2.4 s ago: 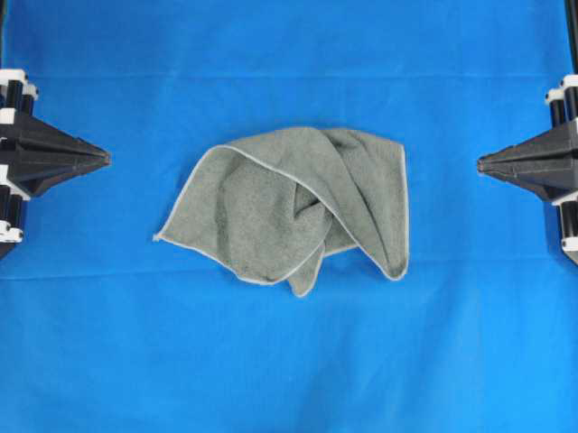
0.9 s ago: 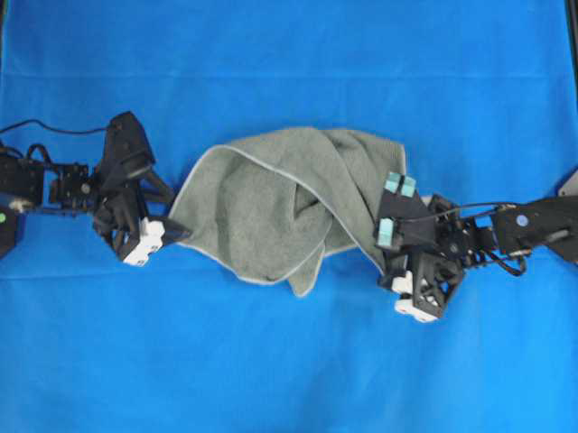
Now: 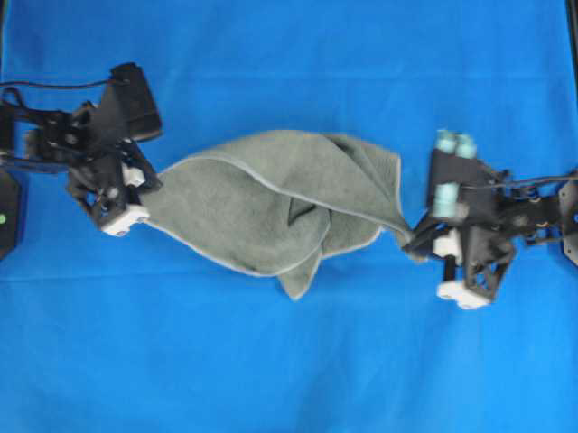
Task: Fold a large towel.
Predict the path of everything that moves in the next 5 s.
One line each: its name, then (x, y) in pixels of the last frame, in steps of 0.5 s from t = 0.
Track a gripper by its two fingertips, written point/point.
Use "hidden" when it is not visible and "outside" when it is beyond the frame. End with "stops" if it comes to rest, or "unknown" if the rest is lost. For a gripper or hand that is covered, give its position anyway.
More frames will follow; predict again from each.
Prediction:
grey towel: (280, 202) (316, 131) (337, 89) (299, 165) (305, 218) (308, 154) (315, 122) (317, 176) (316, 191) (315, 197) (313, 197)
robot's left gripper: (164, 178)/(166, 184) (120, 37)/(122, 46) outside outside outside outside/(84, 1) outside (148, 112)/(151, 119) (165, 223)/(166, 230) (166, 243)/(169, 258) (151, 204)/(155, 248)
robot's right gripper: (401, 255)/(403, 237) (472, 89)/(480, 68) outside outside outside (548, 15)/outside outside (483, 127)/(496, 114) (455, 256)/(463, 241) (453, 278)/(461, 261) (460, 262)/(484, 212)

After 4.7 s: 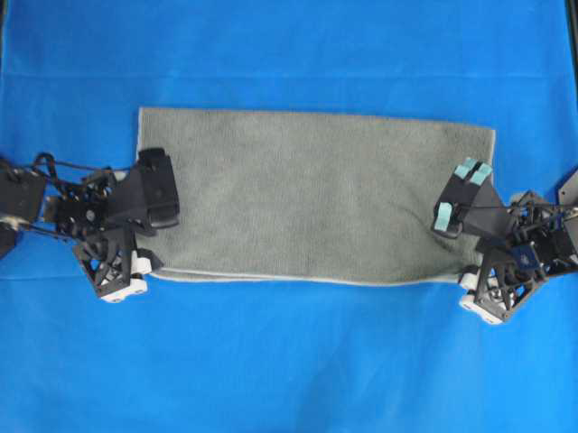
grey towel: (314, 197) (313, 197) (312, 198) (312, 197) (312, 189) (312, 160) (316, 126) (326, 137) (365, 169) (437, 176) (439, 186)
robot's left gripper: (161, 230)/(169, 269) (158, 154)/(164, 198) (183, 89)/(192, 128) (175, 91)/(184, 124) (167, 117)/(168, 124) (159, 104)/(160, 113) (155, 155)/(156, 165) (211, 276)/(210, 287) (368, 360)/(367, 373) (479, 399)/(480, 411) (355, 386)/(358, 395)
robot's right gripper: (455, 288)/(478, 241) (452, 201)/(483, 154) (448, 146)/(483, 109) (452, 138)/(485, 104) (451, 123)/(462, 110) (466, 61)/(479, 48) (470, 35)/(483, 21) outside outside outside outside

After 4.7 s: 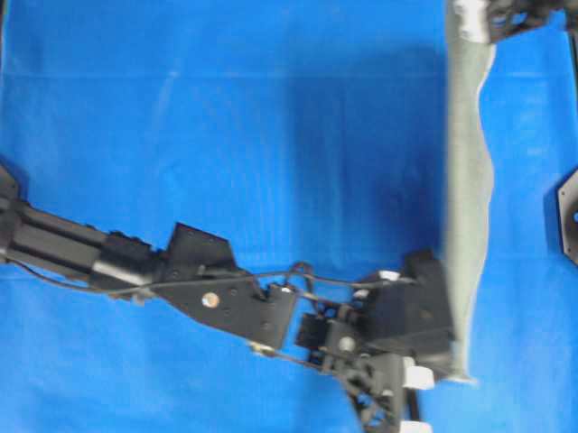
grey towel: (468, 176) (413, 196) (359, 215) (323, 221) (319, 220) (319, 220) (319, 220) (319, 220) (318, 216) (316, 174) (313, 180)
robot's left gripper: (456, 393)/(457, 405) (275, 378)/(278, 386) (252, 374)/(255, 382) (247, 355)/(262, 411) (236, 319)/(249, 377) (226, 150)/(230, 214) (219, 14)/(243, 68) (254, 26)/(279, 67) (260, 36)/(273, 57) (266, 5)/(270, 11) (250, 12)/(253, 20)
robot's right gripper: outside outside (296, 9)/outside (292, 13)/outside (307, 33)/outside (401, 103)/(423, 46) (389, 58)/(417, 11) (370, 60)/(396, 22) (368, 58)/(384, 34) (379, 21)/(390, 6) (396, 9)/outside

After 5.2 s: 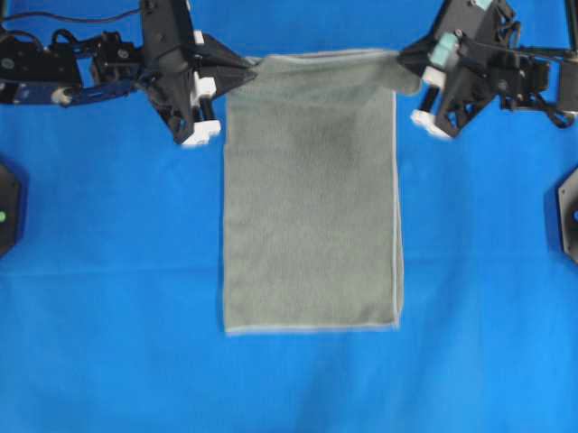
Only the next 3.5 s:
grey towel: (312, 191) (312, 237) (312, 240) (312, 243) stops
robot's left gripper: (248, 69)/(250, 78) (245, 232)/(244, 241) (242, 276)/(241, 284) (247, 272)/(240, 308) (238, 328)/(224, 366) (214, 291)/(197, 337) (118, 197)/(104, 247) (73, 164)/(68, 209)
robot's right gripper: (400, 64)/(410, 45) (401, 219)/(404, 199) (392, 277)/(394, 257) (378, 298)/(380, 264) (384, 343)/(382, 293) (401, 331)/(395, 272) (488, 257)/(479, 189) (507, 234)/(500, 173)

